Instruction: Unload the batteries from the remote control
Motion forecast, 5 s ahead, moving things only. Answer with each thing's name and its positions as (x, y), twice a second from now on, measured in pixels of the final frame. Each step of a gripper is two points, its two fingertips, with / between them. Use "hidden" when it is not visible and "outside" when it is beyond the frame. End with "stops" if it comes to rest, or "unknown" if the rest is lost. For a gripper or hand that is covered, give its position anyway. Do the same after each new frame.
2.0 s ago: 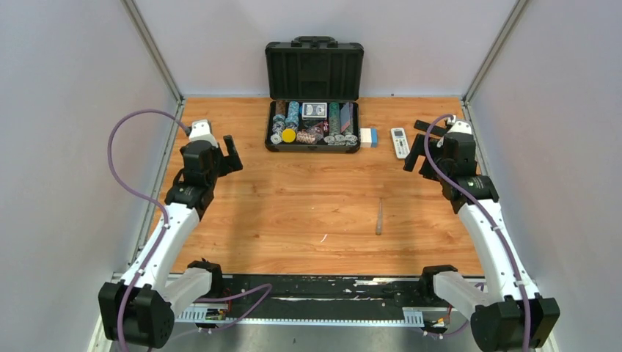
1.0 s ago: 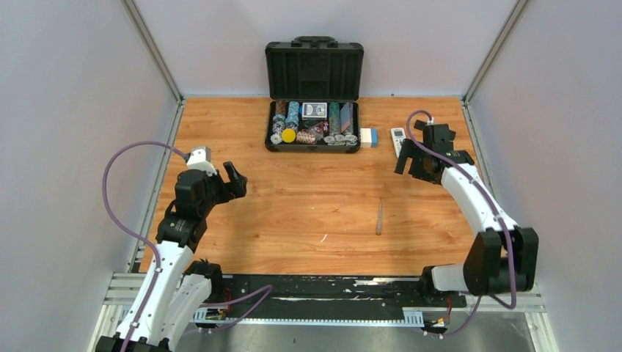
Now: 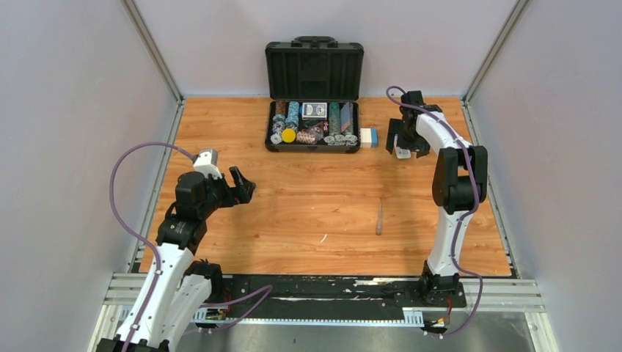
white remote control with grey back: (400, 143) (400, 143) (400, 143) (398, 143) (399, 151) (400, 165) (396, 166) (354, 184) (319, 209) (307, 210) (304, 211)
robot's left gripper: (230, 187)/(254, 183) (236, 192)/(258, 187) (236, 194)/(258, 188) (237, 195)/(258, 189) (237, 195)/(258, 189) (239, 194)/(260, 189) (244, 191)/(264, 187) (252, 189)/(271, 186) (266, 190)/(282, 189) (285, 199)/(298, 199) (290, 201)/(298, 201)
robot's right gripper: (395, 153)/(419, 156) (394, 146)/(416, 149) (394, 144)/(413, 146) (394, 149)/(407, 150) (392, 157)/(405, 160) (395, 169)/(408, 171) (389, 169)/(402, 172) (346, 190)/(359, 188) (316, 220)/(327, 212) (305, 221)/(315, 210) (303, 222)/(312, 209)

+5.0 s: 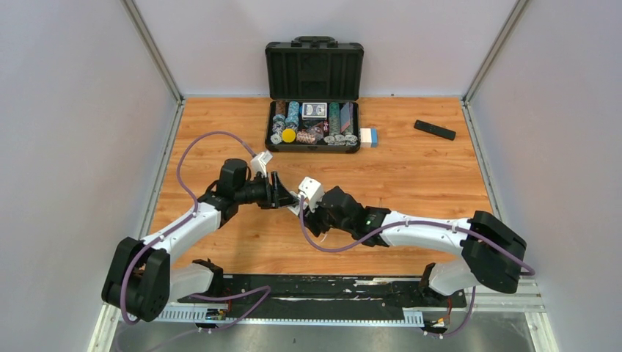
white remote control with grey back: (304, 211) (303, 211) (303, 211) (302, 211) (301, 211) (296, 209) (291, 206) (292, 206) (293, 205) (294, 205) (302, 204)
robot's left gripper: (290, 201)/(298, 201) (293, 200)/(297, 200) (293, 200)/(296, 200) (293, 200)/(296, 200) (292, 200)/(295, 200) (286, 200)/(290, 199) (280, 200)/(285, 197) (284, 202)/(288, 199) (285, 200)/(289, 197) (285, 199)/(289, 197) (281, 200)/(295, 191)
robot's right gripper: (303, 222)/(312, 209) (303, 222)/(312, 209) (301, 222)/(311, 210) (301, 223)/(315, 208) (313, 207)/(336, 191) (322, 203)/(350, 192) (295, 234)/(312, 210) (289, 225)/(305, 206) (297, 214)/(311, 202) (300, 212)/(309, 204) (305, 207)/(310, 203)

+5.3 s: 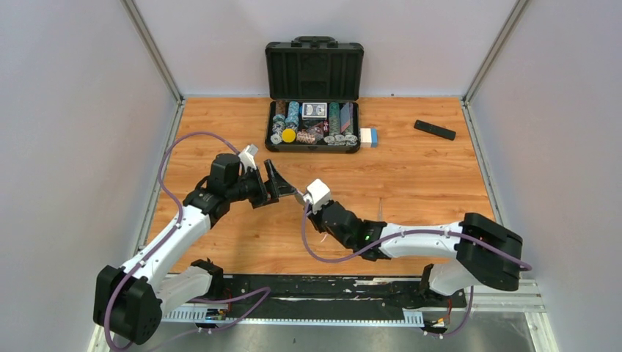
white remote control with grey back: (308, 203) (333, 187) (338, 186) (329, 197) (324, 210) (320, 222) (319, 227) stops
small grey battery cover: hidden (348, 182) (343, 188) (335, 198) (330, 209) (325, 221) (325, 225) (327, 225) stops
robot's left gripper: (279, 198)/(296, 190) (276, 195)/(294, 189) (280, 186)/(296, 185) (296, 191)/(305, 190) (285, 203)/(299, 201) (282, 207)/(297, 204) stops
robot's right gripper: (308, 208)/(313, 204) (326, 190)/(330, 189) (342, 187)/(345, 187) (328, 199)/(330, 200) (316, 223)/(319, 225) (314, 224)/(319, 225) (316, 224)/(323, 225) (317, 223)/(328, 224) (319, 223)/(334, 223) (324, 222)/(343, 220) (331, 205)/(352, 201)

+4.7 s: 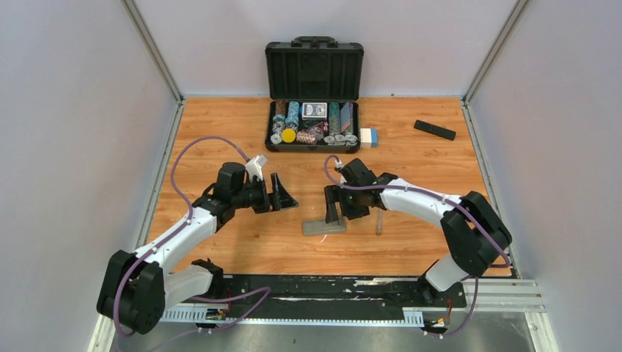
robot's left gripper: (281, 206)/(297, 203) (275, 203)/(294, 200) (240, 201)/(266, 196) (264, 209)/(286, 205) (289, 219)/(307, 220) (297, 223)/(313, 224) (300, 224)/(314, 225) stops
robot's right gripper: (327, 220)/(347, 217) (334, 194)/(358, 191) (329, 209)/(350, 212) (326, 215)/(344, 217) (325, 216)/(338, 217) (328, 219)/(338, 219) (330, 221)/(339, 221) (330, 221)/(340, 221) stops

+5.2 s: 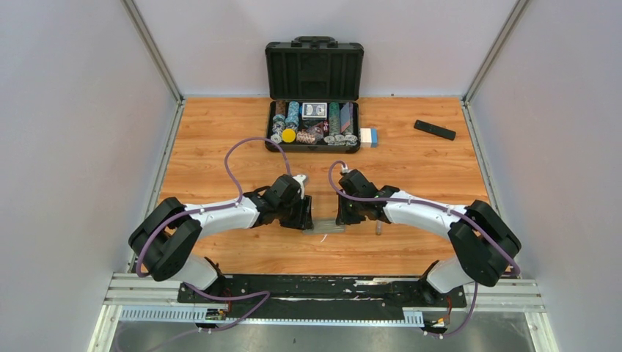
small grey battery cover: (330, 226) (329, 226) (329, 226) (328, 226) (327, 225) (327, 222) (329, 216) (328, 209) hidden hidden (326, 203)
robot's left gripper: (302, 225)/(313, 227) (301, 225)/(313, 227) (300, 225)/(312, 227) (300, 224)/(312, 226) (299, 223)/(312, 225) (298, 223)/(312, 225) (297, 222)/(313, 224) (296, 222)/(313, 225) (294, 223)/(311, 226) (293, 222)/(312, 224) (292, 217)/(312, 220)
robot's right gripper: (336, 222)/(337, 222) (336, 222)/(337, 222) (335, 222)/(336, 222) (334, 224)/(335, 224) (333, 224)/(334, 224) (334, 219)/(335, 219) (338, 210)/(339, 210) (337, 214)/(342, 215) (328, 212)/(334, 212) (321, 203)/(327, 203) (341, 200)/(355, 201)

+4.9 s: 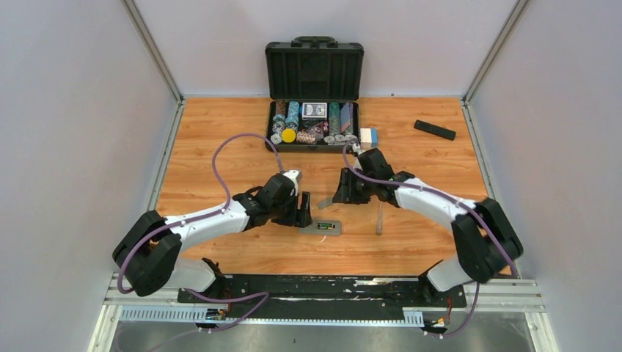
thin clear-handled screwdriver: (379, 217) (379, 217) (379, 217) (379, 217) (374, 214) (363, 206) (352, 199) (337, 207) (328, 210) (322, 209) (321, 208)
robot's left gripper: (292, 219)/(312, 221) (292, 211)/(315, 214) (290, 213)/(313, 216) (288, 213)/(312, 215) (289, 213)/(312, 216) (287, 210)/(308, 212) (283, 201)/(305, 204) (295, 186)/(310, 190) (302, 195)/(318, 193) (304, 199)/(316, 197) (307, 199)/(314, 198)
robot's right gripper: (334, 199)/(344, 200) (363, 208)/(380, 210) (371, 217)/(383, 218) (375, 222)/(383, 223) (376, 222)/(382, 222) (376, 221)/(380, 221) (354, 204)/(357, 203) (337, 214)/(339, 212) (325, 215)/(327, 212) stops

